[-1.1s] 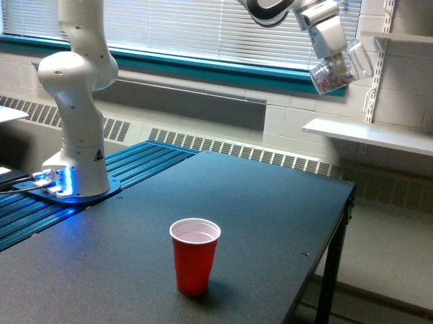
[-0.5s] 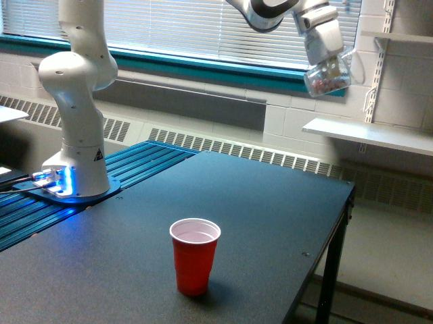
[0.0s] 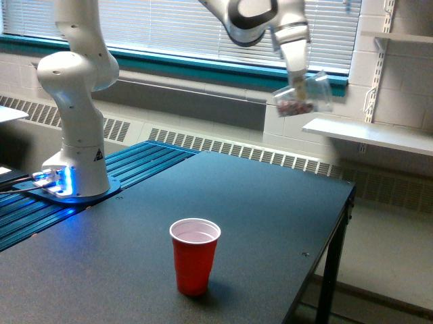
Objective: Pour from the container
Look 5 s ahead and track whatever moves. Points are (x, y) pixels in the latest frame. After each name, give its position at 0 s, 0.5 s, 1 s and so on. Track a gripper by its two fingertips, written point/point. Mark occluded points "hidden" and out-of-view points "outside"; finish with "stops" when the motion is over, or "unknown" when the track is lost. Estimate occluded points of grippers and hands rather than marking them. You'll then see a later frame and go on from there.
clear plastic container: (303, 95) (265, 94) (221, 115) (178, 137) (157, 158) (160, 171) (166, 175) (171, 181) (169, 184) (179, 186) (185, 186)
red and white candies: (294, 107) (254, 107) (210, 125) (165, 142) (145, 162) (152, 176) (159, 181) (164, 185) (162, 186) (171, 186) (182, 194)
white robot gripper: (302, 99)/(298, 90) (259, 97)/(269, 91) (209, 115)/(228, 115) (159, 134)/(187, 138) (135, 155)/(168, 160) (137, 168)/(170, 170) (142, 173)/(177, 175) (148, 179)/(182, 180) (145, 182)/(181, 181) (154, 184)/(190, 182) (160, 184)/(196, 180)

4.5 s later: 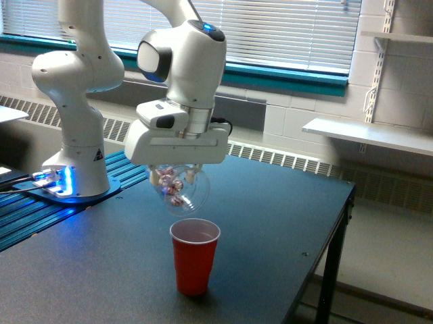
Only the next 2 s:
clear plastic container: (179, 186) (185, 186) (190, 186) stops
red and white candies: (171, 186) (182, 194) (190, 200) hidden hidden
red plastic cup: (194, 256) (196, 258) (198, 260) (199, 263) (200, 263)
white robot gripper: (154, 184)/(190, 182) (160, 184)/(196, 180) (165, 184)/(201, 179) stops

